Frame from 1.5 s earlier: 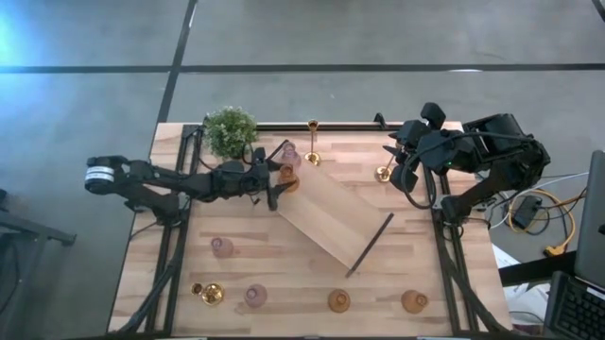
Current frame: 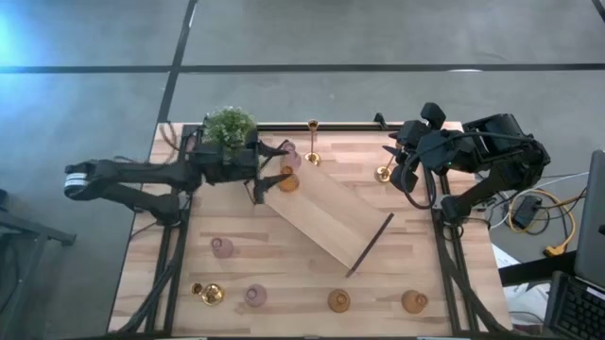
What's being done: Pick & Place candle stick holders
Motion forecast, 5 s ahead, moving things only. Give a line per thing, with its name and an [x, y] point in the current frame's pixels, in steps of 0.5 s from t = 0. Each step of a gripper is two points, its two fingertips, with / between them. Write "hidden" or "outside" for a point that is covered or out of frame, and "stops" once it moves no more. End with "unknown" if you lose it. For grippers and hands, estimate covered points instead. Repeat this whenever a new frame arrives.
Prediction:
pink glass candle holder: [222, 247] [222, 247] [222, 247] [222, 247] [222, 247] [223, 247] [224, 247] [226, 243] [233, 218] [251, 195] [262, 185]
robot's left gripper: [288, 150]/[291, 171] [252, 181]/[249, 200] [213, 197]/[218, 211] [207, 216]/[213, 228] [212, 227]/[218, 238] [214, 235]/[220, 245] [222, 241]/[223, 243] [222, 239]/[222, 240] [227, 206]/[227, 208] [253, 187]/[253, 189] [260, 174]/[260, 176]

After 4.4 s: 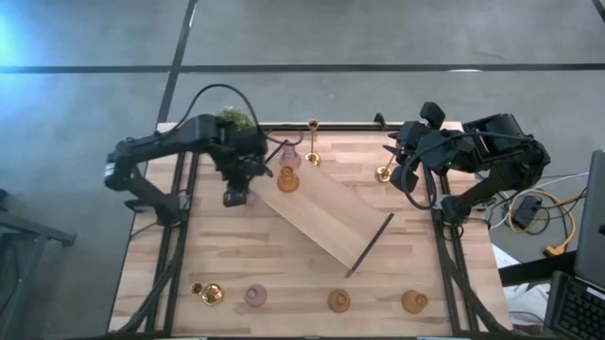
pink glass candle holder: [249, 197] [262, 186] [263, 183] stops
robot's left gripper: [249, 190]/[249, 192] [260, 176]/[260, 178] [262, 171]/[262, 173] [264, 169]/[264, 171] [264, 168]/[264, 172] [266, 165]/[266, 169] [265, 160]/[266, 171] [265, 154]/[266, 167] [262, 131]/[263, 146] [236, 134]/[239, 152] [238, 158]/[242, 173]
robot's right gripper: [384, 146]/[388, 138] [384, 147]/[388, 138] [384, 146]/[388, 138] [384, 147]/[388, 138] [384, 147]/[388, 137] [384, 147]/[388, 137] [384, 147]/[388, 137] [384, 147]/[388, 137] [384, 147]/[388, 137] [393, 161]/[396, 155] [398, 173]/[402, 168]

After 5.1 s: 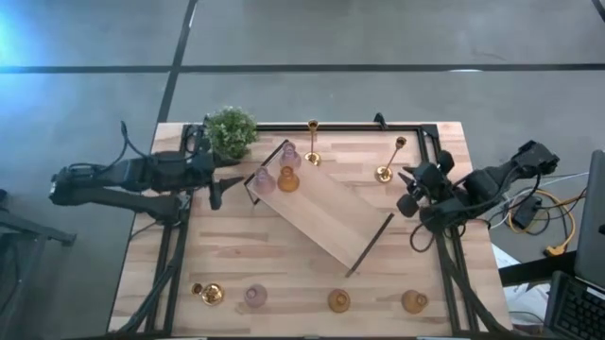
tall gold candlestick: [390, 161] [390, 161] [390, 161] [390, 161] [390, 161] [390, 161] [390, 161] [390, 161] [390, 161] [391, 150] [381, 139]
robot's right gripper: [398, 173]/[402, 169] [402, 166]/[406, 164] [397, 172]/[403, 169] [403, 167]/[410, 164] [403, 168]/[408, 164] [398, 168]/[402, 164] [394, 162]/[398, 159] [390, 156]/[394, 153] [389, 153]/[392, 151] [394, 138]/[394, 138] [379, 127]/[379, 127]

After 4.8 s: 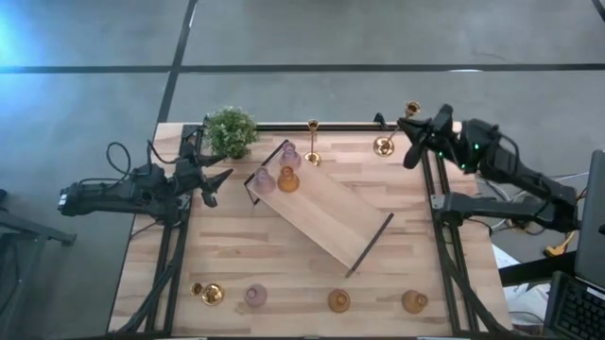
tall gold candlestick: [395, 132] [353, 152] [340, 155] [327, 157] [315, 160] stops
robot's right gripper: [395, 121]/[395, 121] [348, 143]/[348, 143] [326, 157]/[326, 157] [314, 155]/[314, 155] [309, 150]/[309, 149] [309, 150]/[309, 150] [309, 150]/[309, 150] [309, 151]/[309, 148] [310, 154]/[310, 143] [334, 157]/[335, 145] [347, 144]/[351, 135]

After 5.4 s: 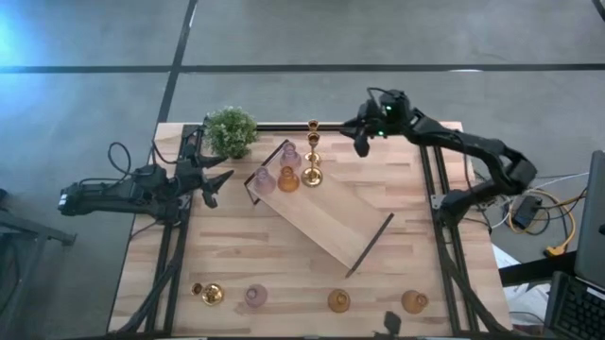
gold candlestick: [313, 145] [313, 145] [313, 145] [313, 145] [313, 145] [313, 145] [310, 144] [323, 138] [353, 129] [359, 169] [354, 212]
robot's right gripper: [339, 131]/[341, 126] [324, 139]/[325, 132] [315, 141]/[316, 132] [311, 139]/[312, 131] [310, 139]/[311, 131] [310, 137]/[310, 132] [307, 133]/[307, 133] [313, 129]/[313, 129] [350, 115]/[350, 115] [372, 153]/[372, 153] [354, 210]/[354, 210]

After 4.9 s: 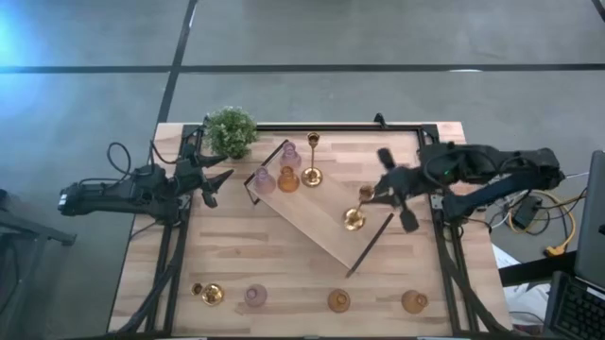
gold candlestick: [358, 210] [337, 223] [331, 219] [325, 214] [321, 211] stops
robot's left gripper: [232, 158]/[237, 171] [232, 158]/[237, 171] [232, 158]/[237, 171] [232, 158]/[237, 171] [232, 158]/[238, 171] [232, 158]/[238, 172] [232, 159]/[238, 172] [232, 159]/[238, 172] [232, 158]/[238, 172] [229, 153]/[235, 167] [216, 141]/[224, 155]
robot's right gripper: [359, 201]/[359, 201] [337, 217]/[337, 217] [327, 207]/[327, 207] [321, 204]/[321, 204] [320, 202]/[320, 202] [320, 202]/[318, 199] [327, 200]/[324, 189] [360, 192]/[359, 181] [386, 242]/[386, 235] [407, 262]/[410, 257] [417, 273]/[422, 270]

